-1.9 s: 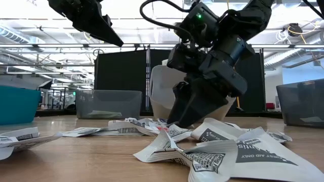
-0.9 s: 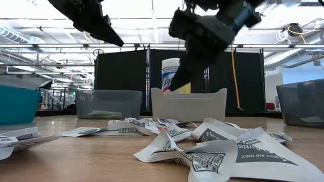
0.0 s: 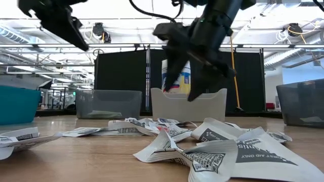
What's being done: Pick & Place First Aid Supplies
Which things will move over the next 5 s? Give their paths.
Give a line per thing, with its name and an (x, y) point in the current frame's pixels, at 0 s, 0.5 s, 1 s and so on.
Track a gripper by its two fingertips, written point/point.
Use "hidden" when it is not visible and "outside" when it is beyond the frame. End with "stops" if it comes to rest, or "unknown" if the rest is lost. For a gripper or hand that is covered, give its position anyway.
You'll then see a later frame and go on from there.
flat white first aid packet: (184, 125) (184, 125) (184, 125) (184, 125) (186, 125) (188, 126) (223, 127) (245, 128) stops
robot's left gripper: (90, 50)/(87, 49) (62, 32)/(55, 28) (56, 28)/(48, 23) (57, 27)/(49, 22) (57, 27)/(49, 22) (57, 27)/(49, 22) (57, 27)/(50, 22) (59, 27)/(52, 23) stops
robot's right gripper: (165, 96)/(188, 105) (136, 76)/(158, 90) (154, 69)/(175, 79) (160, 108)/(180, 115) (162, 121)/(183, 128) (184, 133)/(205, 139) (222, 128)/(242, 128) (231, 125)/(250, 125) (234, 128)/(252, 126) (234, 131)/(252, 130) (224, 135)/(241, 136)

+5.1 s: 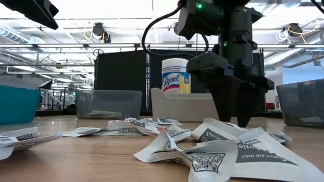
flat white first aid packet: (245, 128) (246, 128) (248, 127) (248, 127) (248, 127) (246, 126) (242, 122) (234, 112) (233, 93) (247, 82) (297, 130)
robot's right gripper: (223, 134)/(241, 136) (219, 128)/(247, 131) (222, 111)/(247, 114) (231, 130)/(256, 129) (234, 144)/(259, 140) (240, 144)/(261, 141) (241, 145)/(259, 142) (226, 122)/(244, 123) (222, 102)/(239, 107) (233, 72)/(248, 78) (276, 59)/(289, 63)

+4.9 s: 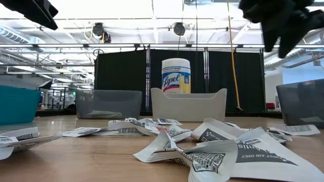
flat white first aid packet: (297, 130) (297, 130) (297, 130) (298, 131) (298, 134) (297, 134) (280, 133) (251, 131) hidden hidden hidden
robot's left gripper: (59, 28)/(52, 24) (61, 27)/(54, 23) (62, 28)/(56, 23) (61, 28)/(56, 23) (62, 28)/(56, 23) (63, 28)/(57, 23) stops
robot's right gripper: (269, 60)/(282, 64) (235, 70)/(240, 81) (280, 118)/(278, 119) (290, 136)/(284, 133) (303, 158)/(297, 154) (309, 162)/(307, 161) (277, 154)/(277, 154) (236, 142)/(236, 142) (210, 120)/(212, 121) (200, 110)/(200, 112) (213, 123)/(211, 123)

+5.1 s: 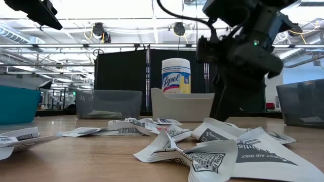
flat white first aid packet: hidden hidden (229, 127) (230, 124) (237, 122) (249, 117) (270, 75) (298, 52) hidden hidden hidden
robot's right gripper: (214, 127)/(211, 126) (218, 146)/(213, 141) (249, 157)/(243, 150) (247, 155)/(245, 152) (237, 139)/(237, 139) (240, 130)/(240, 130) (252, 81)/(252, 81) (303, 63)/(303, 63) outside outside (314, 94)/(320, 96)

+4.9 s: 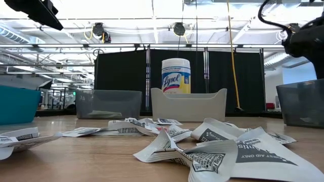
small white printed packet: (234, 128) (234, 128) (234, 128) (234, 128) (234, 128) (234, 128) (239, 129) (245, 127) (250, 125) stops
crumpled white printed packet: (277, 138) (277, 138) (277, 138) (277, 138) (277, 138) (277, 138) (277, 138) (274, 135) (276, 133) stops
robot's left gripper: (65, 28)/(60, 24) (74, 22)/(71, 18) (79, 15)/(76, 9) (91, 25)/(86, 18) (105, 39)/(101, 34) (107, 43)/(103, 38) (107, 43)/(103, 38) (107, 43)/(103, 38) (108, 42)/(104, 37) (110, 38)/(107, 32) (111, 37)/(107, 32)
robot's right gripper: outside (246, 30)/(245, 35) outside (266, 33)/(246, 43) (270, 107)/(246, 108) (251, 103)/(222, 103) (243, 139)/(209, 133) (244, 152)/(214, 142) (257, 141)/(227, 133) (260, 147)/(234, 141) (255, 145)/(233, 140)

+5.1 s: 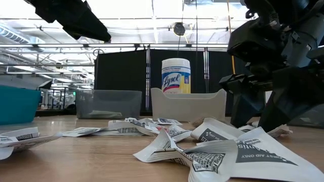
small white printed packet: (252, 127) (252, 127) (249, 112) (246, 96) (230, 84) (202, 60) (196, 66) (191, 70) (189, 85) (189, 86) hidden
robot's right gripper: (255, 145)/(233, 140) (252, 141)/(236, 138) (244, 112)/(233, 112) (242, 106)/(232, 106) (224, 93)/(216, 93) (193, 65)/(190, 66) (183, 70)/(183, 70) (184, 73)/(185, 73) (183, 90)/(184, 90) stops

